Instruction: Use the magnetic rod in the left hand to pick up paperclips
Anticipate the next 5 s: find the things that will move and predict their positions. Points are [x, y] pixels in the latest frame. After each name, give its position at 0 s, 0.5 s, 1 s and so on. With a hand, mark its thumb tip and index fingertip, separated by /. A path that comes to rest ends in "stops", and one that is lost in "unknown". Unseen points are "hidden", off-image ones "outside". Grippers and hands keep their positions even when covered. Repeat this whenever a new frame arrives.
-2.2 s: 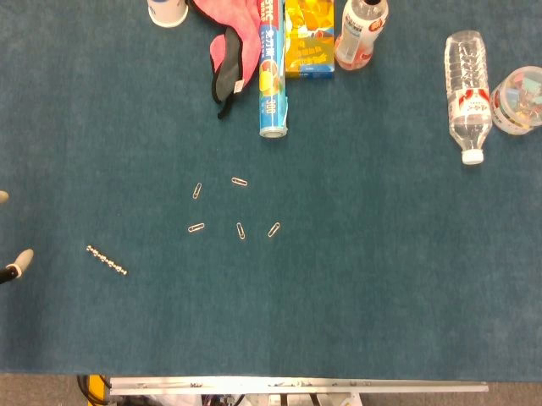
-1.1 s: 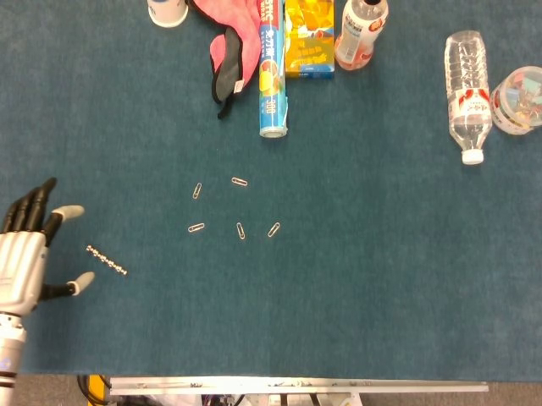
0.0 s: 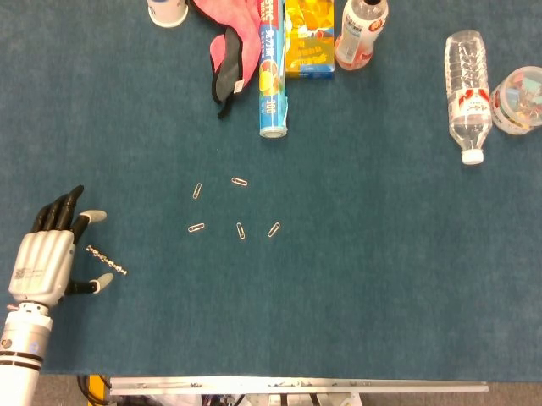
silver beaded magnetic rod: [107, 260] [107, 260] [107, 260] [108, 248] [108, 246] [109, 240] [109, 234] stops
left robot hand: [112, 275]/[106, 216] [116, 275]/[110, 217] [113, 271]/[104, 216] [115, 253]/[104, 197] [118, 255]/[107, 200] [120, 246]/[110, 191] [123, 239]/[113, 187] [123, 252]/[117, 211] [126, 252]/[120, 215] [127, 247]/[121, 218] [125, 243]/[119, 220]

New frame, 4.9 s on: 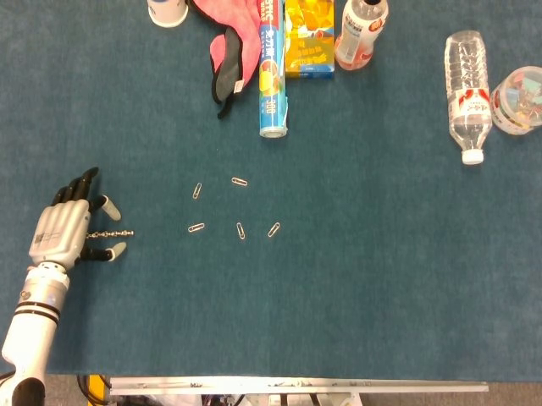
silver beaded magnetic rod: [109, 234] [109, 234] [109, 234] [109, 234] [110, 234] [111, 231] [114, 226] [124, 222] [156, 224] [182, 231] [198, 235]
left robot hand: [125, 244]/[119, 219] [124, 240]/[119, 223] [123, 239]/[119, 225] [121, 238]/[116, 229] [120, 236]/[116, 229] [121, 234]/[118, 228] [122, 231]/[118, 224] [130, 227]/[127, 220] [161, 229]/[158, 222] [186, 235]/[184, 228] [203, 240]/[200, 232]

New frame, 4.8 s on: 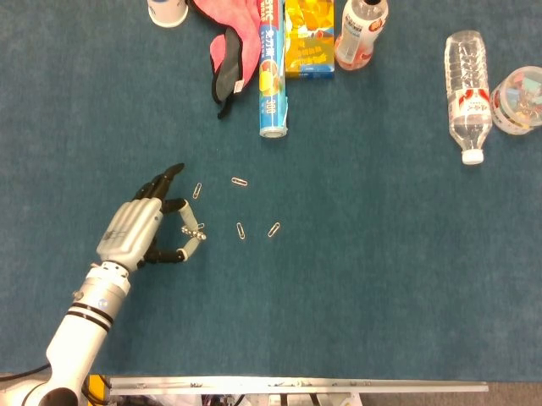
silver beaded magnetic rod: [194, 233] [205, 239] [208, 235] [205, 234] [203, 222] [205, 208] [205, 200] [209, 201] [229, 219] [247, 233] [254, 240]
metal paperclip: [196, 228] [196, 228] [196, 228] [193, 230] [191, 220] [192, 206] [192, 199] [196, 199] [218, 214] [236, 228] [244, 238]
metal paperclip: [197, 190] [197, 190] [197, 190] [197, 190] [197, 190] [197, 190] [197, 192] [202, 195] [222, 211] [240, 228] [246, 236]
left robot hand: [198, 238]/[196, 230] [209, 243]/[207, 235] [213, 239]/[211, 232] [210, 238]/[208, 231] [208, 227]/[206, 219] [209, 212]/[207, 204] [209, 205]/[207, 197] [213, 206]/[211, 198] [234, 223]/[232, 216] [252, 238]/[251, 229] [258, 245]/[257, 237]

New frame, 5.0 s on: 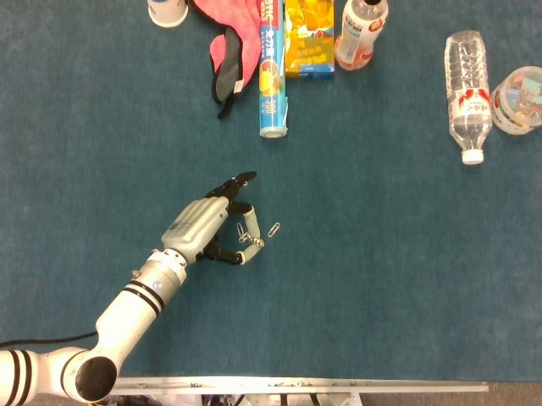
silver beaded magnetic rod: [254, 240] [257, 242] [255, 243] [253, 242] [253, 240] [251, 239] [244, 233] [201, 221] [159, 216] [164, 221] [179, 235]
metal paperclip: [244, 238] [246, 240] [246, 241] [244, 241] [244, 239] [243, 239] [235, 231] [190, 220] [150, 217] [156, 217] [164, 221]
metal paperclip: [246, 236] [249, 239] [248, 239] [246, 239] [246, 238] [245, 237] [237, 230] [193, 219] [153, 216] [159, 212] [167, 215]
metal paperclip: [240, 231] [240, 231] [240, 231] [240, 231] [240, 231] [242, 231] [238, 230] [193, 220] [153, 217] [161, 212] [169, 216]
left robot hand: [258, 245]/[257, 237] [261, 246]/[259, 239] [259, 247]/[257, 239] [256, 246]/[255, 238] [257, 244]/[255, 237] [256, 244]/[255, 236] [248, 238]/[246, 230] [205, 224]/[203, 217] [163, 219]/[161, 211] [154, 217]/[157, 190] [124, 209]/[126, 176]

